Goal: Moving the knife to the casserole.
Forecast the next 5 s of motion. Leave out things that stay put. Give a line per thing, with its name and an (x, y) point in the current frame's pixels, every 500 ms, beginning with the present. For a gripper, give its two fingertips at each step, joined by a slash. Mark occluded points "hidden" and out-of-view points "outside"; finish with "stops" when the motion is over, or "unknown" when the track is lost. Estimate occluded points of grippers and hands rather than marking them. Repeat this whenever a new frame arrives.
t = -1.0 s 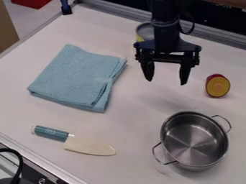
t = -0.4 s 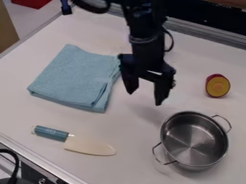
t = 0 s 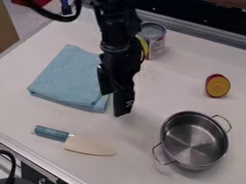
toy knife with teal handle: (74, 141) (74, 141) (74, 141) (74, 141) (75, 140) (78, 138) (96, 119) (123, 105) (167, 120) (203, 125) (214, 127)
black robot gripper: (106, 95)/(121, 116) (81, 99)/(80, 122) (64, 110)/(53, 133) (61, 120)/(50, 143) (61, 126)/(51, 144) (60, 129)/(55, 140) (75, 116)/(73, 125) (99, 106)/(99, 115) (144, 122)/(146, 132) (180, 131)/(184, 140) (192, 134)/(197, 143)

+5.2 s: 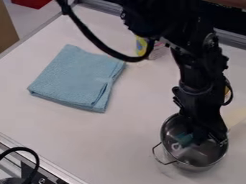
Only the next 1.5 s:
black robot gripper: (195, 135)/(200, 144) (191, 139)/(200, 150) (179, 133)/(203, 151) (169, 115)/(199, 135)

